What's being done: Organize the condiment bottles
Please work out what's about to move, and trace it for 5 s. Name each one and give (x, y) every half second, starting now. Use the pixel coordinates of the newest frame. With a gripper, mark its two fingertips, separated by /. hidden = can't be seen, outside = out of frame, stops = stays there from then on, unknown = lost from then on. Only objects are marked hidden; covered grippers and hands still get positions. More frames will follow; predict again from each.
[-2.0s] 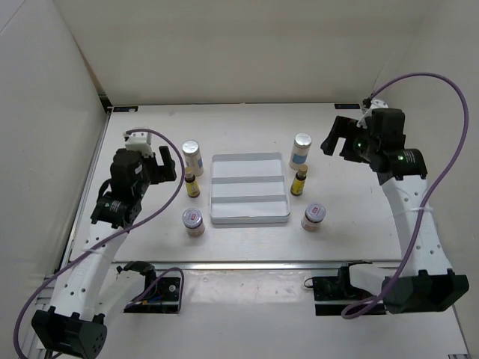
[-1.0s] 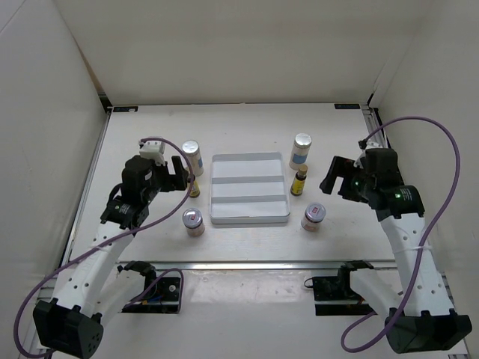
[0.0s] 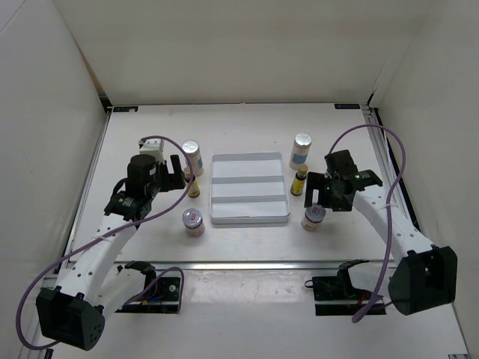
short jar with red-labelled lid: (314, 217) (314, 217) (309, 203) (287, 202) (279, 203) stops
short jar with red-labelled lid: (193, 222) (193, 222) (193, 222) (193, 222) (193, 222) (193, 222) (193, 222) (193, 222) (194, 221) (199, 216) (217, 203)
robot's left gripper: (157, 175)/(183, 173) (156, 175)/(182, 173) (155, 174)/(180, 172) (154, 174)/(180, 172) (153, 174)/(179, 172) (159, 173)/(184, 172) (188, 194)/(211, 192) (180, 222)/(204, 216) (184, 224)/(204, 220) (189, 208)/(209, 206) (208, 196)/(227, 197)
robot's right gripper: (306, 205)/(333, 209) (304, 213)/(323, 215) (303, 203)/(322, 203) (274, 198)/(292, 195) (269, 202)/(287, 199) (265, 186)/(291, 182) (272, 181)/(298, 175) (274, 183)/(301, 176) (274, 183)/(301, 176) (277, 184)/(304, 177) (283, 183)/(311, 177)

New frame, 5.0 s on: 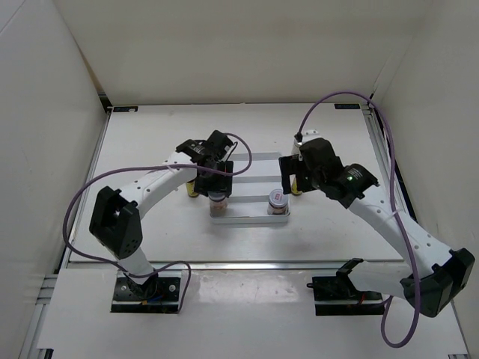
small yellow bottle: (299, 180) (299, 180) (299, 180) (299, 180) (299, 180) (299, 180) (299, 180) (299, 180) (296, 173) (287, 167) (278, 180)
robot's left gripper: (208, 195)/(228, 196) (213, 202)/(232, 204) (213, 206)/(232, 208) (206, 201)/(231, 204) (168, 168)/(197, 168) (138, 185)/(168, 181) (141, 182)/(171, 179) stops
robot's right gripper: (284, 183)/(311, 177) (289, 184)/(316, 179) (290, 185)/(318, 180) (296, 181)/(324, 179) (290, 182)/(314, 180) (298, 181)/(306, 180) (291, 178)/(311, 176) (296, 173)/(307, 172) (299, 171)/(309, 170) (281, 161)/(292, 159) (275, 176)/(285, 173)

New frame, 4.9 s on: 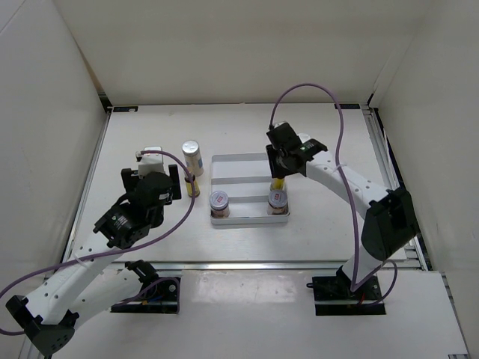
small yellow bottle: (192, 182) (192, 182) (192, 182) (191, 182) (191, 179) (197, 166) (215, 170) (217, 182) (219, 182) stops
robot's left gripper: (141, 181)/(171, 179) (142, 181)/(172, 179) (173, 169)/(200, 172) (173, 173)/(197, 174) (186, 172)/(194, 172) (191, 148)/(200, 148) (210, 159)/(219, 160) (213, 171)/(222, 172) (215, 170)/(223, 171) (223, 173)/(231, 174) (218, 171)/(227, 172)
robot's right gripper: (275, 173)/(285, 171) (267, 177)/(291, 172) (270, 152)/(299, 148) (274, 165)/(302, 162) (275, 165)/(302, 162) (275, 166)/(303, 162) (279, 169)/(307, 165) (281, 178)/(309, 175) stops

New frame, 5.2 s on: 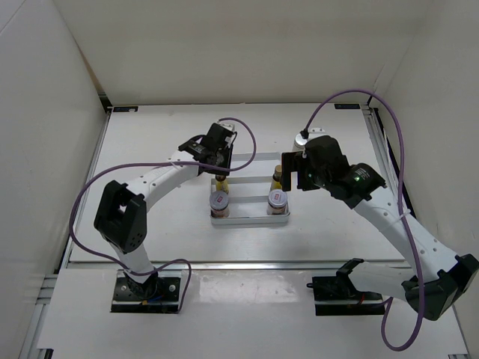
white shaker with silver cap: (300, 151) (300, 151) (300, 151) (300, 151) (302, 149) (296, 142) (273, 143) (266, 159) stops
robot's left gripper: (218, 170)/(226, 172) (206, 170)/(229, 174) (156, 162)/(184, 163) (139, 171)/(167, 168) (140, 171)/(168, 168) (142, 171)/(169, 169) (143, 172)/(170, 170) (143, 172)/(171, 170) (144, 172)/(171, 170) (161, 132)/(187, 130) (182, 149)/(205, 149)
robot's right gripper: (281, 181)/(309, 177) (284, 180)/(312, 176) (296, 136)/(324, 135) (290, 142)/(315, 141) (294, 150)/(312, 150) (295, 138)/(312, 137) (269, 143)/(285, 139) (261, 160)/(275, 154) (260, 152)/(282, 144) (265, 128)/(291, 118) (259, 153)/(280, 144)

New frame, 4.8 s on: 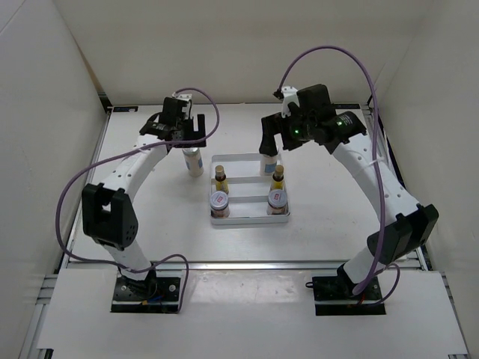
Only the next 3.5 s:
white shaker with silver cap: (192, 158) (194, 158) (200, 138) (222, 152) (222, 160) stops
robot's left gripper: (179, 143)/(202, 142) (184, 152)/(202, 152) (189, 133)/(207, 133) (213, 142)/(229, 144) (211, 153)/(231, 156) (194, 125)/(220, 129) (137, 156)/(167, 154) (127, 180)/(156, 176)
robot's right gripper: (260, 150)/(283, 141) (261, 159)/(281, 150) (264, 163)/(285, 153) (266, 165)/(288, 156) (270, 166)/(292, 156) (286, 156)/(312, 152) (302, 161)/(331, 159) (319, 173)/(349, 176)

